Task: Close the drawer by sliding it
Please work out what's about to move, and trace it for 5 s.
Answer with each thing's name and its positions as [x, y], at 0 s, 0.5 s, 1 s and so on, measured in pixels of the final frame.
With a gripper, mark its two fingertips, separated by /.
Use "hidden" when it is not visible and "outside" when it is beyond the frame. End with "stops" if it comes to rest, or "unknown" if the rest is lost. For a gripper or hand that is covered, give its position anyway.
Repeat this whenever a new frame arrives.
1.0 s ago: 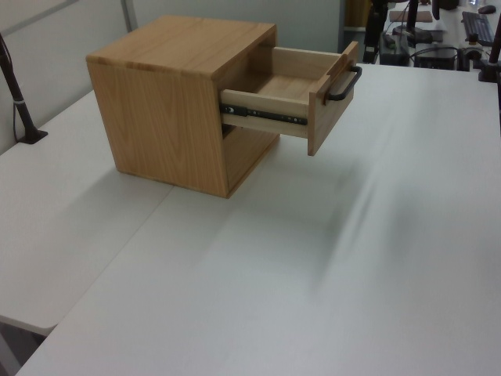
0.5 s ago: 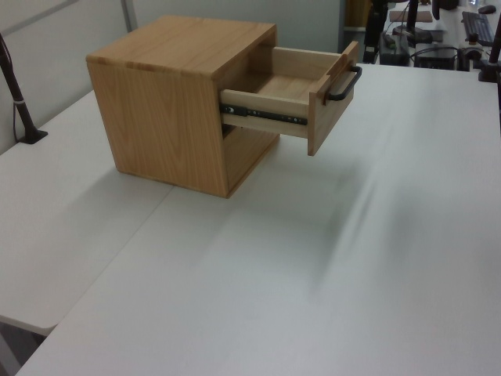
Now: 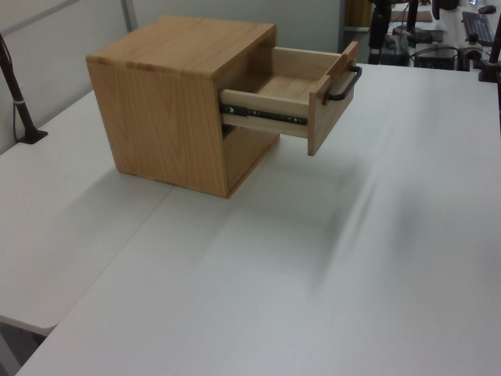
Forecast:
wooden drawer with black handle: [291, 92] [291, 92] [290, 92] [273, 89] [243, 84] [218, 80] [211, 79] stops
gripper: [379, 49]/[374, 65] [387, 56]/[387, 68] [370, 84]/[370, 85] [339, 90]/[339, 90] [307, 83]/[307, 84] [277, 78]/[277, 79] [272, 76]/[272, 76] [305, 67]/[301, 68] [361, 56]/[334, 65] [396, 49]/[373, 63] [392, 41]/[384, 56]

